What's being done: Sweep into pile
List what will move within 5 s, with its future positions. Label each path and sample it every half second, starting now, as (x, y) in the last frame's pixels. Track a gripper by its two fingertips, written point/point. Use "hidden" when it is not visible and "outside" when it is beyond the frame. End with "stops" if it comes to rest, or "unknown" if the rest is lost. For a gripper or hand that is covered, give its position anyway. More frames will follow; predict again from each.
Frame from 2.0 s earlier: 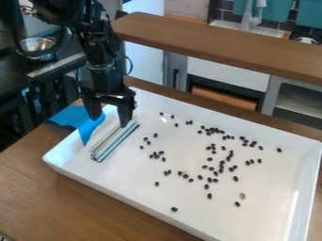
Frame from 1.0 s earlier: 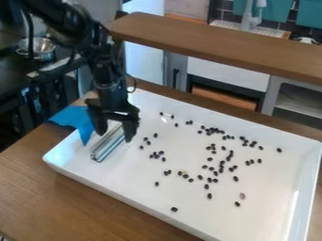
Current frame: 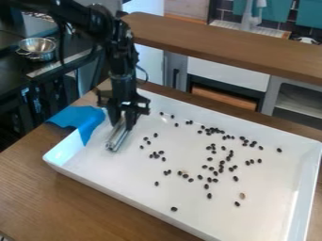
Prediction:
silver metal bar: (121, 130) (131, 119) (133, 123) (135, 123) (160, 129) (164, 132) (167, 134) (193, 143) (226, 158) (249, 167) (228, 131)
black beans: (208, 154) (208, 154) (208, 153) (208, 153) (209, 152) (209, 153) (210, 153) (213, 154) (225, 158) (237, 164) (240, 165)
black robot gripper: (115, 125)/(129, 130) (125, 116)/(139, 119) (127, 118)/(140, 122) (129, 118)/(142, 122) (154, 125)/(168, 129) (158, 127)/(172, 131) (162, 129)/(176, 134) (186, 138)/(201, 143) (219, 153)/(235, 158) (242, 161)/(258, 167) (220, 126)/(237, 130)

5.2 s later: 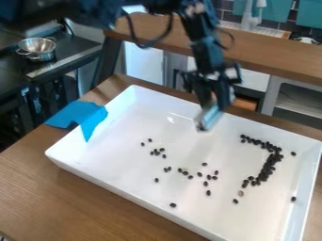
silver metal bar: (215, 112) (158, 105) (146, 122) (134, 139) (143, 150) (158, 161) (183, 169) (221, 173) (239, 170) (225, 155) (202, 150)
black beans: (241, 165) (241, 165) (241, 165) (241, 165) (242, 166) (244, 167) (249, 168) (257, 170) (262, 171) stops
black robot gripper: (206, 108)/(224, 110) (150, 102)/(165, 105) (139, 118)/(153, 122) (128, 134)/(141, 140) (138, 144)/(152, 151) (153, 153)/(168, 161) (177, 161)/(192, 168) (213, 168)/(231, 171) (229, 166)/(248, 168) (214, 151)/(233, 153) (192, 146)/(211, 147)

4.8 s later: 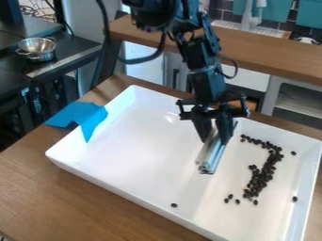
silver metal bar: (216, 146) (182, 155) (156, 165) (154, 172) (154, 177) (177, 183) (198, 171) (221, 168) (245, 163) (254, 162) (243, 139)
black beans: (262, 171) (262, 171) (262, 171) (262, 171) (262, 171) (263, 169) (264, 151) (264, 148) (265, 145) stops
white tray: (196, 163) (196, 163) (196, 163) (196, 163) (196, 163) (197, 163) (199, 153) (200, 151) (200, 148) stops
black robot gripper: (205, 142)/(225, 144) (173, 151)/(191, 152) (148, 161)/(167, 163) (146, 170)/(164, 171) (145, 176)/(164, 177) (167, 181)/(186, 181) (188, 170)/(206, 167) (212, 166)/(230, 163) (236, 161)/(254, 157) (246, 161)/(263, 156) (233, 138)/(252, 132)

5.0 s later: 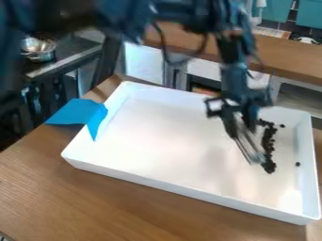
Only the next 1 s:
silver metal bar: (243, 139) (182, 109) (142, 112)
black robot gripper: (233, 138)/(252, 132) (174, 108)/(191, 106) (135, 109)/(150, 110)

